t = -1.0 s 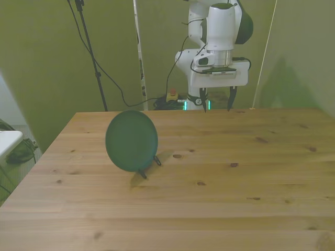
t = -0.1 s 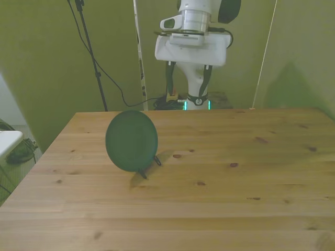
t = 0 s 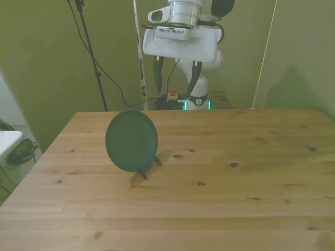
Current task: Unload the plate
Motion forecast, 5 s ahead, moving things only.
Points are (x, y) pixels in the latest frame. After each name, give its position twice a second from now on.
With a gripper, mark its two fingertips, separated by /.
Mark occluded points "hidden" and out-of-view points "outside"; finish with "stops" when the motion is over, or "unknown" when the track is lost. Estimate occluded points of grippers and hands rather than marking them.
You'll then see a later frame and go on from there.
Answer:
green plate: (131, 141) (131, 141) (131, 141) (131, 141) (131, 141) (131, 141) (131, 141) (175, 139) (220, 137) (270, 143) (260, 166)
black wire plate stand: (137, 153) (137, 153) (137, 153) (137, 153) (137, 153) (137, 153) (137, 153) (142, 153) (146, 153) (150, 153) (150, 153)
gripper: (164, 91)/(190, 96) (151, 86)/(176, 95) (132, 99)/(154, 111) (124, 107)/(145, 120) (124, 112)/(145, 124) (122, 112)/(140, 122) (124, 113)/(131, 117) (127, 114)/(127, 114) (153, 99)/(153, 99) (238, 131)/(238, 131) (229, 155)/(229, 155)

